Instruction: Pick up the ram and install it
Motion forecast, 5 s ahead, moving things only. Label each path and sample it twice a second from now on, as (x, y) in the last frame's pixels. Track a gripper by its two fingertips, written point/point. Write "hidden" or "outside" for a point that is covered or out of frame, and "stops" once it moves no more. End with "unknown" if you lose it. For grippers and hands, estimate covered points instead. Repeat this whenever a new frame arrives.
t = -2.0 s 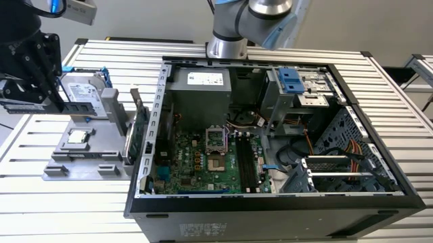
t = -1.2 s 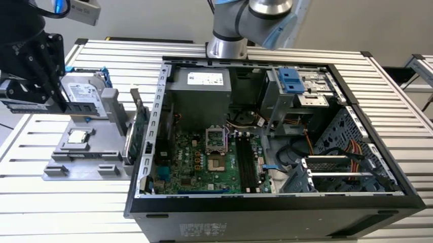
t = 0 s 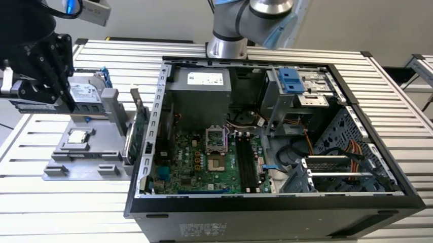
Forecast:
RAM stick: (59, 108) (63, 108) (67, 108) (72, 108) (76, 108) (80, 108) (86, 108) (90, 108) (95, 108) (100, 108) (105, 108)
gripper: (67, 109)/(67, 109) (71, 109)/(71, 109) (75, 109)/(75, 109) (79, 109)/(79, 109) (84, 109)/(84, 109) (88, 109)/(88, 109) (94, 109)/(94, 109) (98, 109)/(98, 109) (103, 109)/(103, 109) (108, 109)/(108, 109) (113, 109)/(113, 109)

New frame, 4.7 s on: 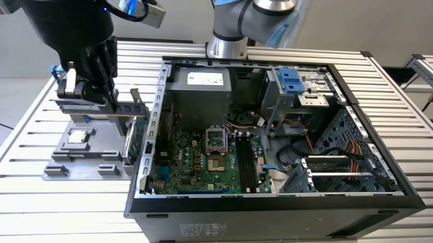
RAM stick: (102, 108) (108, 108) (113, 109) (119, 109) (125, 109) (131, 109) (137, 109) (144, 109) (150, 109) (155, 109) (159, 109)
gripper: (110, 109)/(110, 109) (116, 109)/(116, 109) (121, 109)/(121, 109) (128, 109)/(128, 109) (135, 109)/(135, 109) (141, 109)/(141, 109) (147, 110)/(147, 110) (152, 110)/(152, 110) (157, 110)/(157, 110) (162, 110)/(162, 110) (167, 110)/(167, 110)

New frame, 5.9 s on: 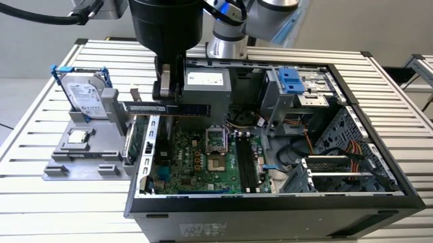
RAM stick: (167, 109) (172, 109) (177, 109) (181, 109) (185, 109) (189, 109) (193, 109) (197, 109) (202, 109) (207, 109) (213, 109)
gripper: (175, 110)/(175, 110) (180, 110)/(180, 110) (184, 110)/(184, 110) (189, 110)/(189, 110) (193, 110)/(193, 110) (197, 110)/(197, 110) (201, 110)/(201, 110) (205, 110)/(205, 110) (209, 110)/(209, 110) (215, 110)/(215, 110) (221, 110)/(221, 110)

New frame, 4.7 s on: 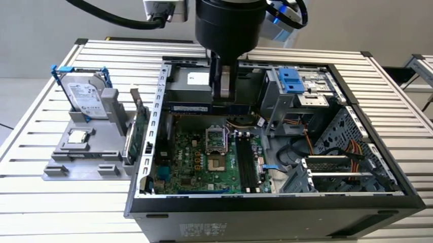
RAM stick: (210, 109) (215, 109) (219, 109) (223, 109) (227, 109) (233, 109) (238, 109) (242, 109) (247, 109) (251, 109) (256, 109)
gripper: (217, 110)/(217, 110) (223, 111)/(223, 111) (227, 111)/(227, 111) (231, 111)/(231, 111) (235, 111)/(235, 111) (240, 111)/(240, 111) (245, 111)/(245, 111) (250, 111)/(250, 111) (254, 111)/(254, 111) (258, 111)/(258, 111) (262, 111)/(262, 111)

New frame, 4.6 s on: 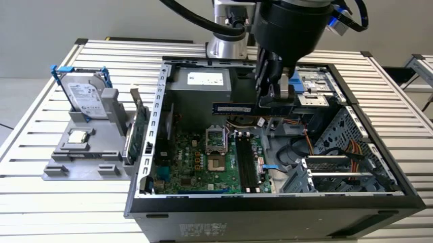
RAM stick: (252, 109) (257, 110) (262, 110) (266, 110) (271, 110) (275, 110) (277, 110) (278, 110) stops
gripper: (259, 111)/(259, 111) (263, 111)/(263, 111) (266, 111)/(266, 111) (271, 111)/(271, 111) (276, 111)/(276, 111) (280, 111)/(280, 111) (281, 111)/(281, 111) (283, 111)/(283, 111) stops

